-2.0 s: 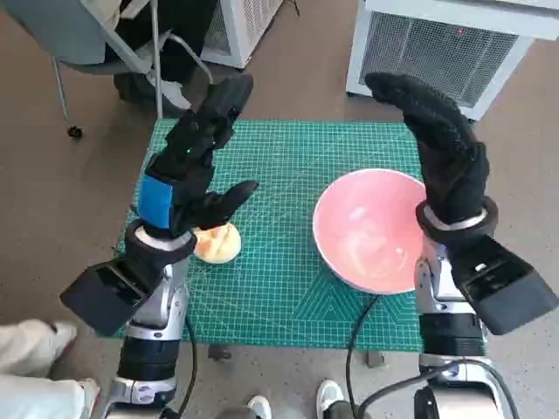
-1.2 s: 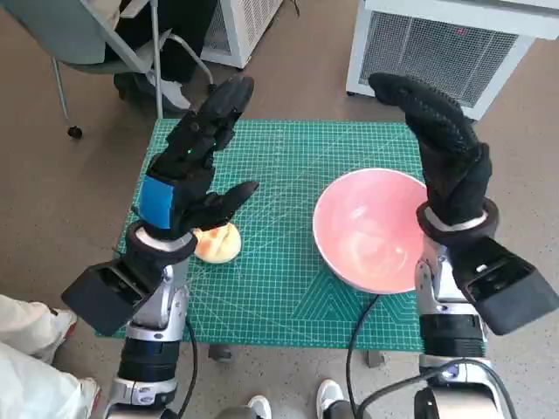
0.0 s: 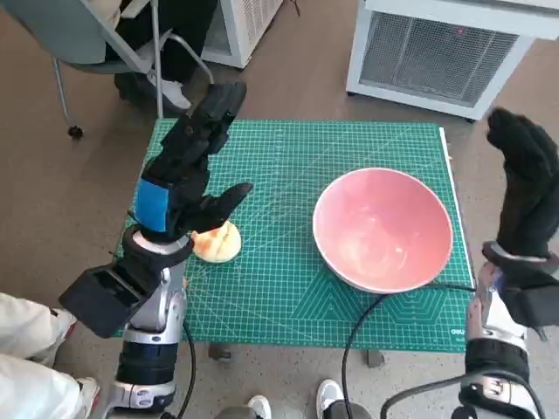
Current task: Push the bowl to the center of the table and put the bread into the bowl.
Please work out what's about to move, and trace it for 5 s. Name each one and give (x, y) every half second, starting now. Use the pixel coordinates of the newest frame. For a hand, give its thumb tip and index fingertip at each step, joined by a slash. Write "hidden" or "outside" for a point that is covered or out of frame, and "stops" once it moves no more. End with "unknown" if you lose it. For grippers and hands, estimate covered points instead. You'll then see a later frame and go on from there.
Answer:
pink bowl: (383, 230) (383, 230) (378, 227) (372, 223) (360, 216) (338, 206) (322, 200) stops
left robot hand: (252, 185)/(244, 86) (252, 187)/(243, 87) (248, 188)/(239, 88) (244, 188)/(235, 90) (238, 189)/(227, 92) (230, 194)/(215, 95) (217, 205)/(197, 111) (157, 241)/(138, 159) (121, 277)/(135, 196) (120, 307)/(148, 235) (141, 312)/(170, 249)
right robot hand: (557, 175)/(494, 113) (550, 191)/(492, 153) (528, 189)/(478, 162) (504, 183)/(462, 162) (481, 170)/(443, 154) (461, 148)/(423, 135) (444, 131)/(404, 120) (467, 107)/(423, 90) (478, 90)/(385, 44) (486, 117)/(374, 59) (487, 124)/(369, 65)

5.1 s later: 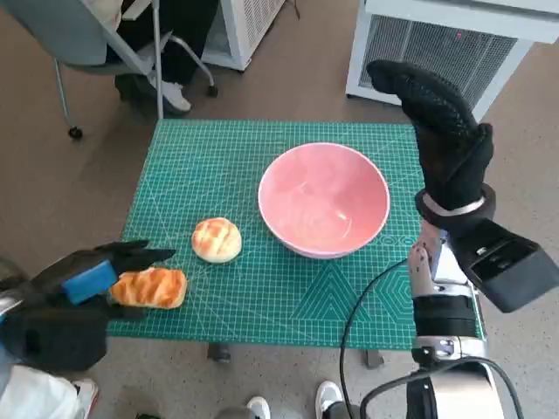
long bread loaf: (148, 286) (148, 286) (147, 280) (139, 266) (148, 220) (216, 163) (298, 158) (318, 174) (328, 193) (315, 203) (311, 211)
left robot hand: (146, 313)/(175, 252) (166, 306)/(190, 253) (166, 299)/(183, 265) (159, 289)/(177, 252) (168, 247)/(187, 204) (230, 194)/(256, 147) (306, 189)/(340, 150) (320, 199)/(355, 160) (303, 199)/(353, 143) (274, 198)/(317, 128) (232, 211)/(267, 142)
right robot hand: (487, 126)/(369, 66) (481, 130)/(365, 74) (482, 131)/(365, 76) (484, 134)/(367, 77) (484, 137)/(368, 79) (486, 138)/(369, 79) (491, 140)/(372, 79) (500, 147)/(379, 82) (509, 150)/(387, 83) (506, 149)/(385, 84) (502, 148)/(383, 84)

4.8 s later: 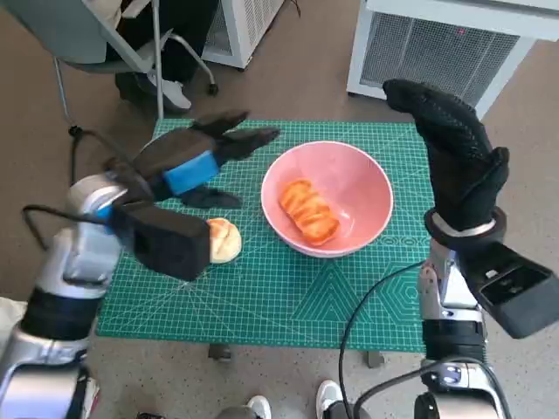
round bread bun: (216, 241) (216, 241) (216, 241) (214, 240) (213, 240) (211, 230) (243, 173) (309, 163) (329, 175) (337, 188) (345, 201)
left robot hand: (241, 203)/(279, 132) (219, 222)/(251, 157) (224, 235)/(251, 179) (222, 240)/(246, 199) (220, 246)/(241, 218) (216, 243)/(237, 225) (245, 195)/(270, 165) (306, 186)/(337, 157) (325, 188)/(351, 143) (331, 190)/(351, 124) (337, 192)/(351, 105)
right robot hand: (504, 149)/(384, 85) (500, 145)/(382, 82) (496, 141)/(379, 82) (497, 142)/(379, 82) (498, 142)/(379, 81) (499, 142)/(380, 81) (497, 143)/(378, 83) (494, 144)/(375, 84) (499, 147)/(378, 84) (506, 150)/(382, 83) (513, 153)/(387, 82)

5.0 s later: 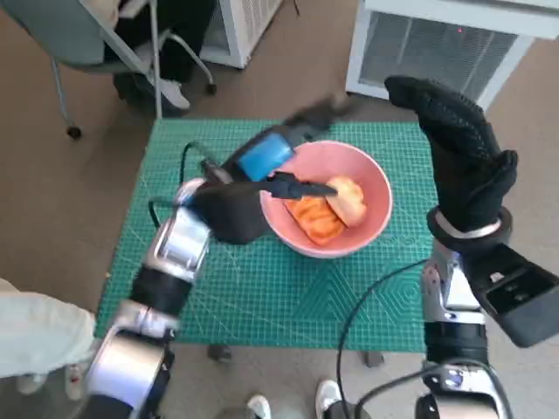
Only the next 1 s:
left robot hand: (337, 192)/(351, 105) (308, 175)/(312, 76) (278, 159)/(273, 47)
right robot hand: (513, 153)/(387, 82) (506, 147)/(380, 74) (499, 141)/(373, 66)

